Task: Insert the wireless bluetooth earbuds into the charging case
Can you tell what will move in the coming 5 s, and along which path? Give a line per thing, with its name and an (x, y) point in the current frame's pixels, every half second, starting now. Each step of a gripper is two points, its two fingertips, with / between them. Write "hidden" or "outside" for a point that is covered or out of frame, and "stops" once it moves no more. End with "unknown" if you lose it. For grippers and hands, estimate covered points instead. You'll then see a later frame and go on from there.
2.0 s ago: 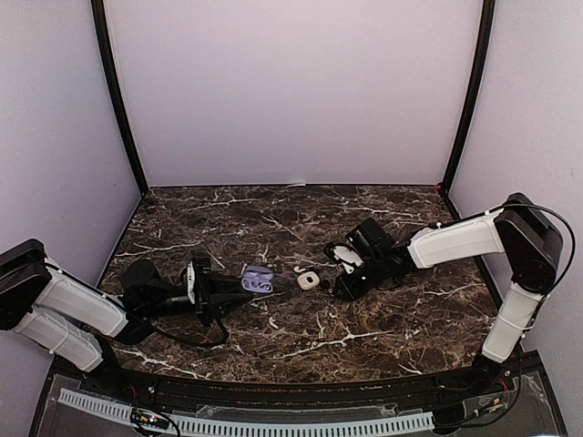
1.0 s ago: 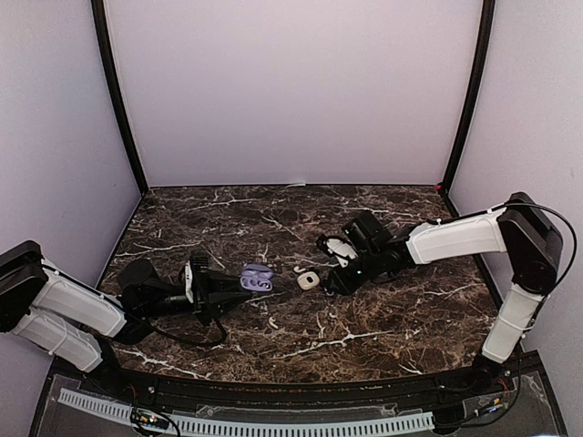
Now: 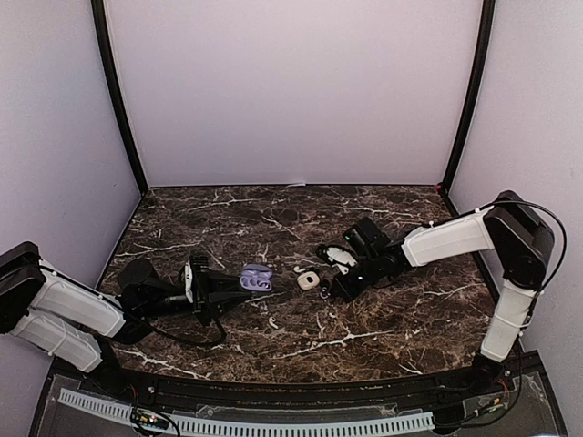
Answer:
purple charging case: (256, 278) (256, 278) (256, 278) (256, 278) (256, 278) (256, 278) (256, 278) (259, 281) (266, 287) (265, 285) (264, 281)
small purple earbud: (324, 293) (323, 293) hidden hidden hidden hidden (326, 291) (319, 277) (312, 262) (324, 314) (338, 321)
robot's left gripper: (247, 281)/(249, 292) (247, 281)/(249, 292) (247, 281)/(249, 292) (247, 282)/(249, 293) (247, 282)/(249, 293) (247, 282)/(249, 292) (247, 282)/(249, 293) (249, 285)/(251, 296) (257, 292)/(257, 302) (256, 289)/(257, 299) (255, 286)/(256, 296)
robot's right gripper: (332, 293)/(332, 293) (332, 296)/(336, 293) (323, 291)/(326, 286) (318, 289)/(320, 284) (321, 292)/(323, 288) (322, 292)/(324, 288) (327, 295)/(328, 292) (320, 276)/(321, 274) (312, 255)/(312, 252) (325, 312)/(326, 311) (343, 310)/(345, 310)

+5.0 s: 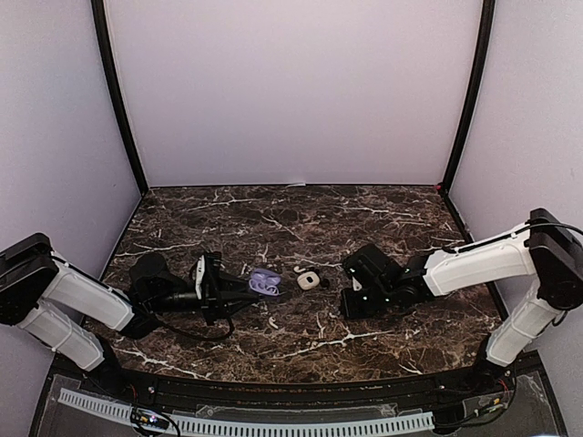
robot's right gripper: (342, 310)/(344, 309) (342, 314)/(350, 316) (346, 308)/(351, 308) (355, 318)/(355, 318) (327, 326)/(327, 326) (335, 308)/(336, 308) (346, 317)/(346, 317) (330, 328)/(330, 328) (340, 315)/(340, 315) (342, 310)/(342, 310) (337, 314)/(337, 314)

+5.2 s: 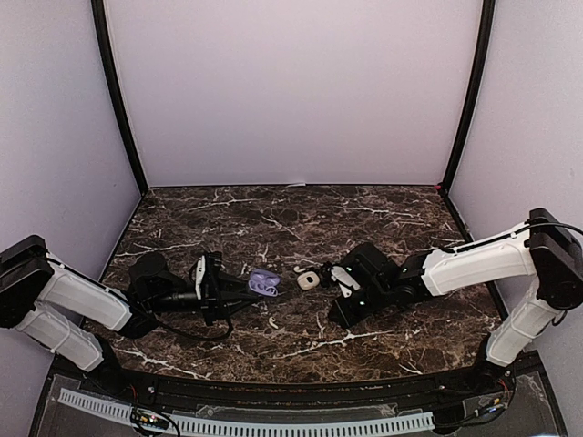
robot's right gripper: (330, 316)/(330, 316) (337, 308)/(341, 306) (341, 307)/(347, 305) (343, 312)/(349, 310) (343, 314)/(348, 312) (347, 314)/(350, 312) (347, 319)/(350, 317) (351, 311)/(358, 303) (347, 334)/(354, 328) (340, 330)/(347, 323) (334, 326)/(339, 320)

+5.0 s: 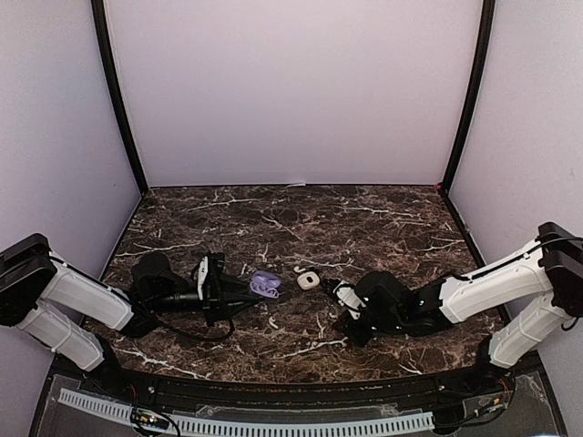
purple charging case: (265, 284) (265, 284) (265, 284) (265, 285) (269, 291) (272, 297) (273, 301) stops
small purple earbud: (338, 323) hidden hidden hidden hidden (281, 304) hidden hidden hidden hidden hidden
robot's left gripper: (256, 289)/(257, 299) (256, 289)/(257, 299) (256, 289)/(257, 299) (256, 289)/(257, 299) (258, 294)/(260, 305) (261, 300)/(263, 311) (264, 303)/(265, 315) (265, 306)/(266, 317) stops
robot's right gripper: (334, 325)/(339, 319) (336, 329)/(340, 324) (335, 326)/(336, 325) (329, 316)/(330, 315) (314, 315)/(315, 314) (282, 308)/(282, 307) (273, 310)/(273, 309) (271, 310)/(272, 310) stops

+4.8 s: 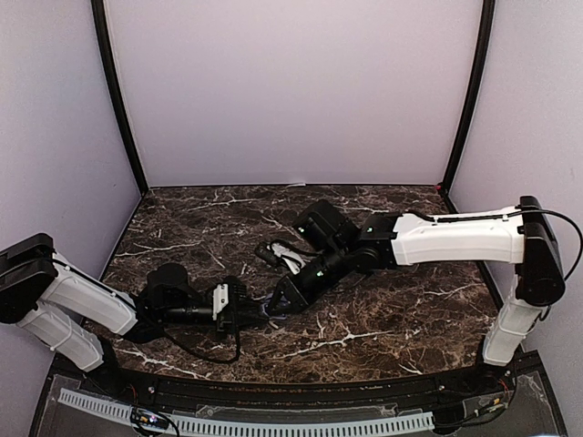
purple charging case: (275, 305) (275, 304) (275, 304) (276, 303) (276, 303) (278, 303) (278, 303) (281, 301) (289, 295) (310, 295) (300, 291)
robot's left gripper: (266, 308)/(267, 319) (266, 308)/(267, 319) (266, 307)/(267, 319) (267, 306)/(268, 317) (267, 306)/(268, 317) (268, 306)/(269, 317) (268, 305)/(269, 316) (271, 305)/(273, 316) (279, 300)/(281, 310) (304, 299)/(306, 309) (295, 294)/(299, 303)
robot's right gripper: (269, 312)/(270, 311) (269, 312)/(272, 310) (269, 312)/(273, 309) (269, 310)/(274, 307) (270, 308)/(275, 305) (273, 306)/(276, 304) (270, 307)/(274, 306) (291, 310)/(295, 308) (294, 309)/(298, 307) (314, 303)/(317, 302) (323, 317)/(326, 315)

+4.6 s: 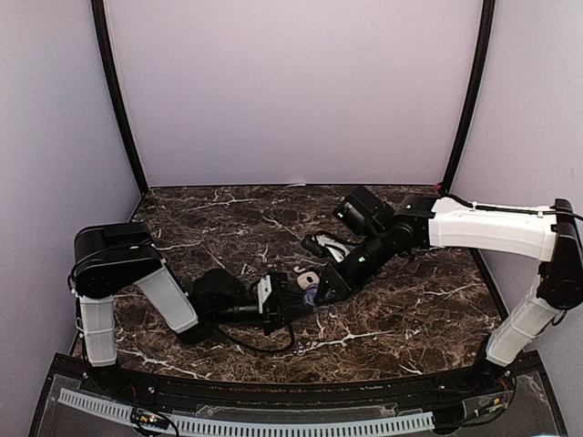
purple charging case: (315, 295) (294, 290) (274, 286) (264, 293) (261, 301) (260, 309) (260, 312) stops
robot's left gripper: (308, 299)/(310, 309) (286, 295)/(289, 303) (265, 292)/(269, 300) (255, 298)/(260, 306) (251, 310)/(255, 318) (251, 315)/(255, 323) (252, 318)/(255, 326) stops
robot's right gripper: (317, 303)/(320, 301) (325, 334)/(327, 330) (311, 362)/(313, 351) (312, 358)/(319, 347) (322, 346)/(352, 330) (315, 361)/(331, 352) (308, 364)/(321, 357) (301, 361)/(312, 355) (301, 357)/(309, 353) (300, 353)/(302, 352) (306, 351)/(306, 351)

